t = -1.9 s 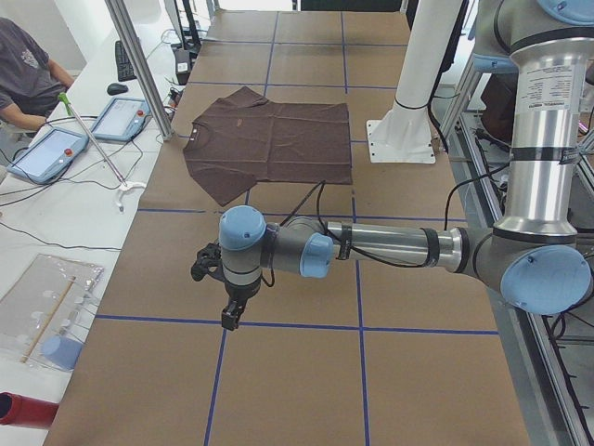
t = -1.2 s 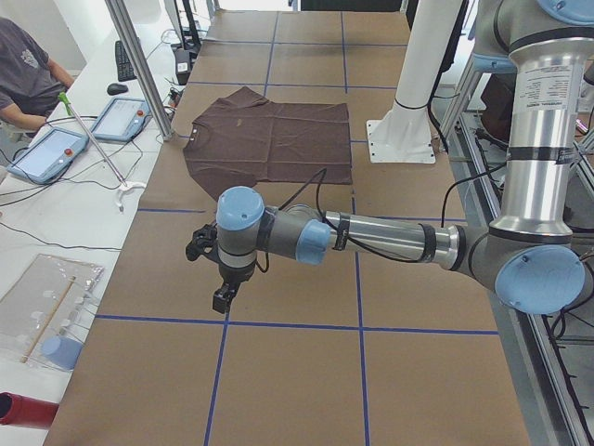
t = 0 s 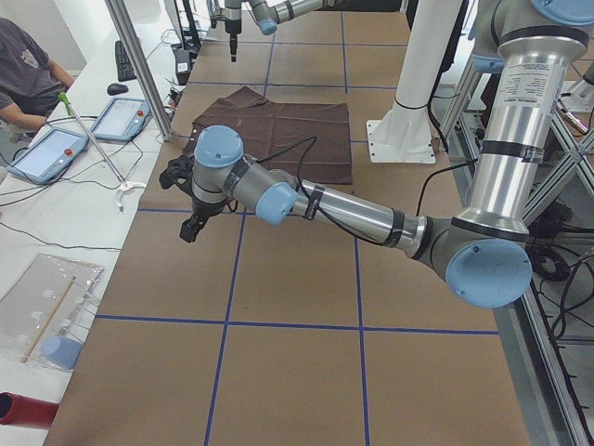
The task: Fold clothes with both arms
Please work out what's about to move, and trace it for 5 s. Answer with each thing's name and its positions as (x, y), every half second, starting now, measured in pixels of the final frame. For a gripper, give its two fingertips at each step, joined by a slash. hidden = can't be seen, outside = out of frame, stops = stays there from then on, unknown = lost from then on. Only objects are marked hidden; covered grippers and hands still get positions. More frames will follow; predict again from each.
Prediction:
robot's left gripper: (192, 239)/(214, 215) (188, 231)/(209, 208) (188, 231)/(209, 207) (188, 231)/(209, 207) (187, 232)/(209, 208) (187, 232)/(208, 208) (187, 230)/(208, 207) (187, 228)/(208, 204) (190, 213)/(208, 190) (211, 191)/(220, 170) (212, 196)/(216, 176)
robot's right gripper: (236, 61)/(236, 54) (236, 86)/(237, 77) (243, 91)/(244, 82) (244, 92)/(246, 83) (245, 90)/(245, 89) (240, 89)/(240, 89) (231, 97)/(231, 97) (234, 111)/(234, 111) (237, 112)/(238, 105) (258, 84)/(262, 75) (268, 77)/(272, 69)

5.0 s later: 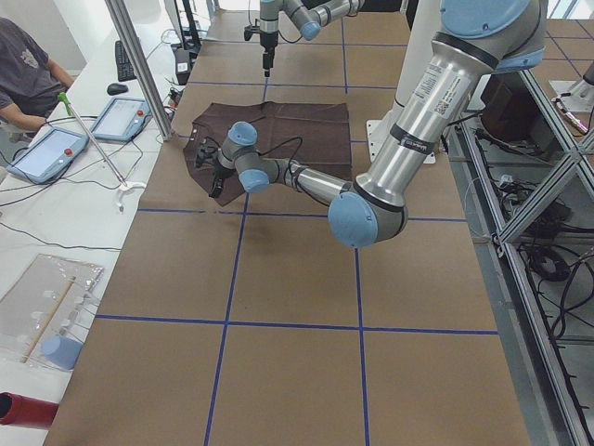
robot's left gripper: (212, 195)/(216, 176) (219, 204)/(222, 185) (220, 208)/(222, 190) (220, 209)/(222, 195) (220, 204)/(221, 201) (221, 190)/(221, 190) (223, 158)/(223, 157) (221, 145)/(221, 144) (226, 143)/(226, 142) (241, 144)/(240, 128) (268, 148)/(268, 129)
robot's right gripper: (268, 77)/(272, 69) (269, 79)/(272, 70) (269, 79)/(272, 71) (268, 79)/(272, 71) (268, 79)/(272, 71) (268, 79)/(272, 71) (269, 79)/(272, 71) (269, 79)/(272, 71) (269, 79)/(272, 71) (274, 81)/(277, 73) (297, 91)/(300, 83)

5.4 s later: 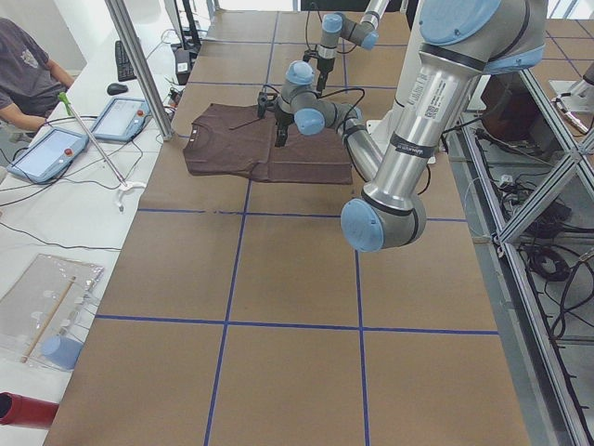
robot's left gripper: (277, 146)/(279, 126) (279, 141)/(281, 121) (279, 141)/(281, 121) (279, 140)/(281, 120) (279, 141)/(280, 121) (293, 159)/(293, 139) (338, 172)/(331, 154) (354, 179)/(344, 163) (355, 186)/(346, 171) (354, 186)/(347, 175) (350, 181)/(350, 180)
robot's right gripper: (321, 99)/(324, 91) (332, 105)/(335, 96) (340, 109)/(342, 100) (342, 109)/(343, 103) (343, 106)/(343, 106) (343, 103)/(343, 103) (339, 100)/(339, 100) (336, 98)/(336, 97) stops

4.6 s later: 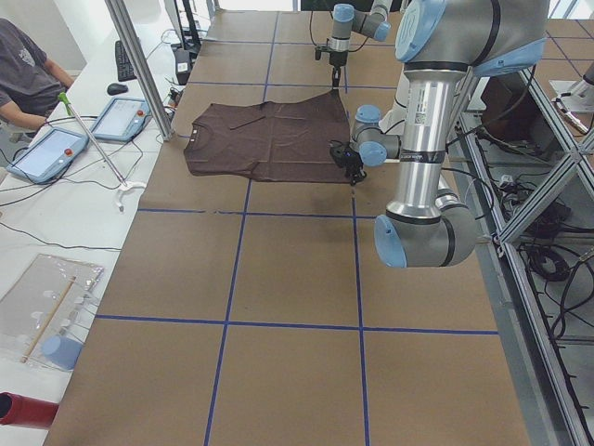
dark brown T-shirt: (272, 140) (272, 140) (283, 139) (295, 138) (307, 137) (299, 137) (287, 138) (281, 139) (275, 140) stops
robot's left gripper: (353, 185)/(347, 176) (350, 181)/(350, 180) (353, 169)/(353, 168) (375, 151)/(375, 151) (390, 143)/(390, 142) (355, 132)/(354, 132) (313, 140)/(313, 140) (273, 153)/(273, 152) (253, 170)/(253, 169) (249, 167)/(249, 166) (244, 165)/(244, 164)
robot's right gripper: (335, 95)/(335, 95) (335, 94)/(335, 94) (338, 91)/(338, 91) (364, 84)/(364, 84) (371, 77)/(371, 77) (338, 80)/(338, 80) (301, 75)/(301, 75) (273, 81)/(273, 80) (261, 83)/(262, 83) (257, 86)/(257, 86) (254, 88)/(254, 88)

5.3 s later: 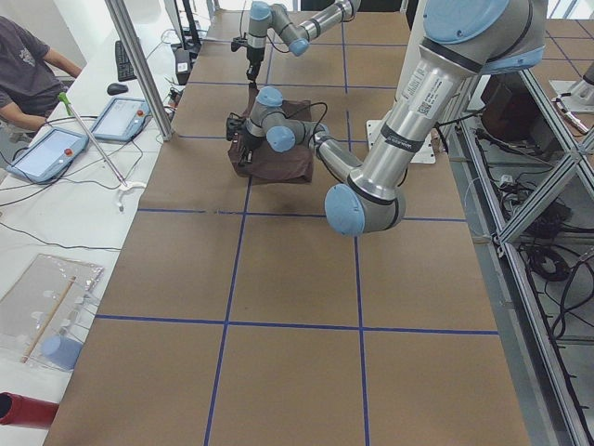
dark brown T-shirt: (272, 140) (272, 140) (272, 141) (272, 143) (272, 143) (272, 143) (272, 143) (272, 142) (281, 138) (299, 130) (317, 122)
robot's left gripper: (241, 167)/(241, 166) (240, 167)/(240, 166) (240, 165)/(239, 162) (240, 167)/(240, 152) (243, 159)/(243, 141) (244, 154)/(244, 137) (245, 155)/(245, 137) (245, 156)/(245, 138) (244, 156)/(245, 138) (245, 154)/(245, 136) (265, 150)/(264, 131)
robot's right gripper: (253, 88)/(253, 88) (252, 89)/(252, 89) (251, 89)/(251, 89) (251, 90)/(256, 85) (277, 94)/(282, 88) (300, 103)/(303, 95) (306, 107)/(309, 100) (308, 105)/(309, 103) (318, 100)/(318, 100) (363, 93)/(363, 93) (367, 90)/(367, 85)

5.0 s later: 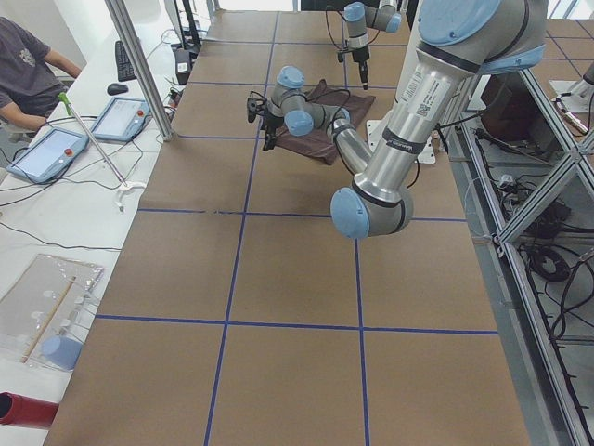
dark brown T-shirt: (317, 122) (317, 122) (317, 122) (317, 122) (312, 126) (308, 129) (294, 135) (279, 140) (273, 140) stops
robot's left gripper: (264, 150)/(263, 131) (324, 156)/(315, 141) (332, 159)/(323, 147) (326, 160)/(321, 152) (318, 158)/(318, 157) (294, 162)/(294, 162) (245, 163)/(244, 163) (222, 151)/(222, 150) (212, 154)/(211, 147) (223, 142)/(221, 123) (261, 131)/(260, 112)
robot's right gripper: (367, 90)/(367, 86) (327, 74)/(331, 70) (317, 68)/(322, 65) (315, 68)/(320, 64) (314, 68)/(320, 64) (314, 68)/(319, 65) (314, 69)/(319, 65) (314, 68)/(319, 65) (313, 71)/(318, 67) (310, 86)/(314, 79) (317, 110)/(318, 98)

